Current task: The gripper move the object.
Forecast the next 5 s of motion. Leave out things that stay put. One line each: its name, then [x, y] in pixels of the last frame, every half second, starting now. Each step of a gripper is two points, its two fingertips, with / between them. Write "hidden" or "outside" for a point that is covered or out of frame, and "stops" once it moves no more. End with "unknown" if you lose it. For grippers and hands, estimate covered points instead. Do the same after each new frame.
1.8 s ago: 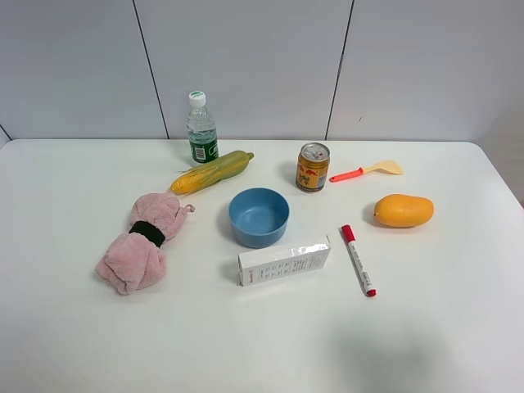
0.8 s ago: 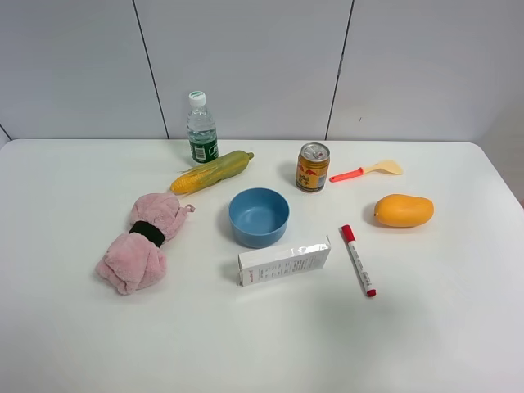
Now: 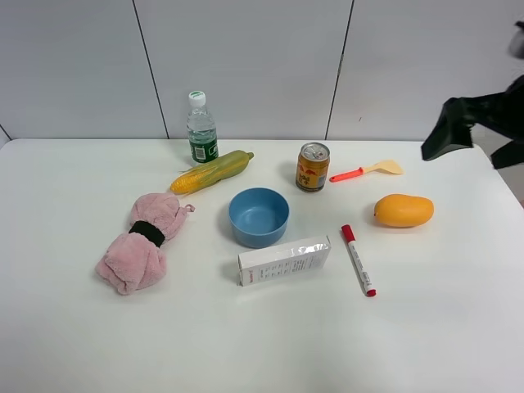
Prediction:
white marker with red cap: [359, 260] [359, 260] [359, 260] [359, 260] [359, 260] [359, 260] [365, 260] [369, 260] [379, 227] [334, 193] [251, 164]
black robot gripper: [425, 159]/[495, 167] [354, 214]/[416, 207] [349, 228]/[406, 220] [344, 242]/[397, 233] [340, 254]/[389, 243] [343, 257]/[384, 248] [358, 257]/[373, 253] [361, 256]/[372, 253] [368, 224]/[380, 220] [322, 188]/[334, 184] [240, 156]/[253, 153]

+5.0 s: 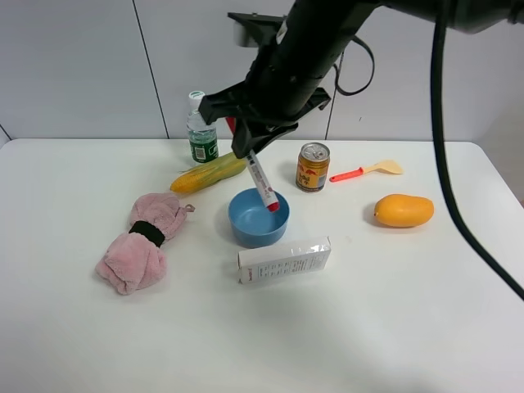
white marker with red cap: [251, 164] [210, 152] [205, 167] [200, 166] [215, 177] [231, 187] [247, 198] [249, 201] [248, 206] stops
black robot gripper: [240, 156]/[253, 153] [200, 154]/[212, 148] [199, 172]/[210, 167] [195, 172]/[206, 167] [210, 184]/[221, 179] [226, 197]/[237, 191] [242, 209]/[253, 203] [244, 210]/[255, 204] [243, 218]/[258, 202] [261, 206]/[278, 200] [296, 200]/[316, 201]

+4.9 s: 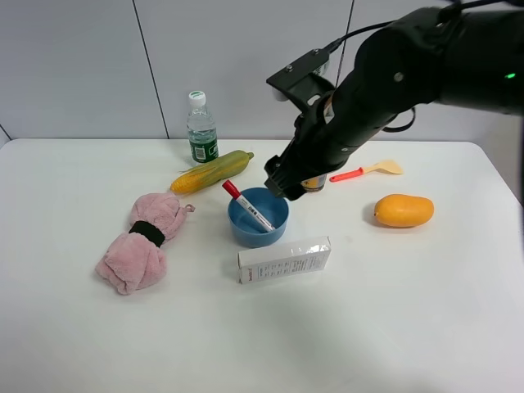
black robot gripper: [277, 195]/[295, 199] [357, 215]/[383, 208] [414, 191]/[440, 180] [484, 181]/[513, 170] outside outside outside outside outside outside outside

